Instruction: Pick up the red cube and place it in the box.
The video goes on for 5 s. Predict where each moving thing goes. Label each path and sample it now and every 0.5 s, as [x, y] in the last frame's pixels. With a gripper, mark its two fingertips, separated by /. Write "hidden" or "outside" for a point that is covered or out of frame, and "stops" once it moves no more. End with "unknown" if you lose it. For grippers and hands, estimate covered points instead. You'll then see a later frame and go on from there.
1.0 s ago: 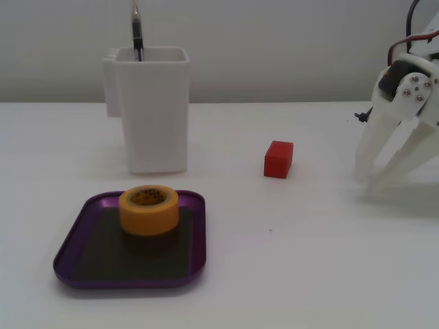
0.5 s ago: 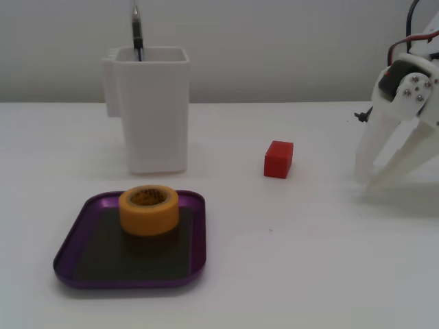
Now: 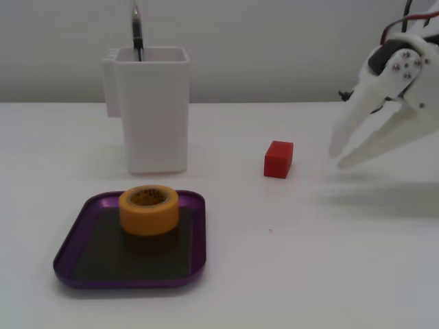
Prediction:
red block: [279, 159] [279, 159] [279, 159] [279, 159] [297, 162] [318, 137] [314, 125] [236, 195] [161, 236] [146, 256] [160, 253]
purple tray: [135, 240] [135, 240] [135, 240] [135, 240] [135, 240] [135, 240] [135, 240] [135, 240] [132, 243] [130, 247] [139, 247]
white robot gripper: [333, 156]/[340, 166] [315, 139]/[335, 152] [272, 127]/[319, 147] [254, 138]/[318, 162] [280, 158]/[320, 168] [300, 140]/[334, 147] [294, 125]/[341, 131] [213, 198]/[259, 200] [133, 242]/[182, 249] [133, 241]/[185, 250] [186, 179]/[242, 197]

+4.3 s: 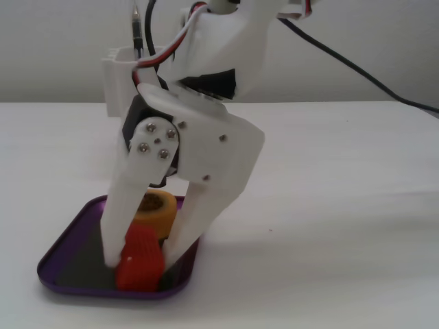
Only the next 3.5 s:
red block: [140, 257] [154, 254] [168, 251] [182, 247] stops
purple tray: [126, 247] [136, 247] [145, 247] [154, 247] stops
orange tape roll: [147, 215] [152, 215] [156, 215] [161, 216] stops
white robot gripper: [112, 265]/[162, 271] [165, 204]/[219, 218] [218, 142]/[277, 166] [272, 81]/[334, 113] [292, 122]/[345, 157] [329, 164]/[352, 184] [340, 173]/[352, 184] [340, 173]/[352, 184]

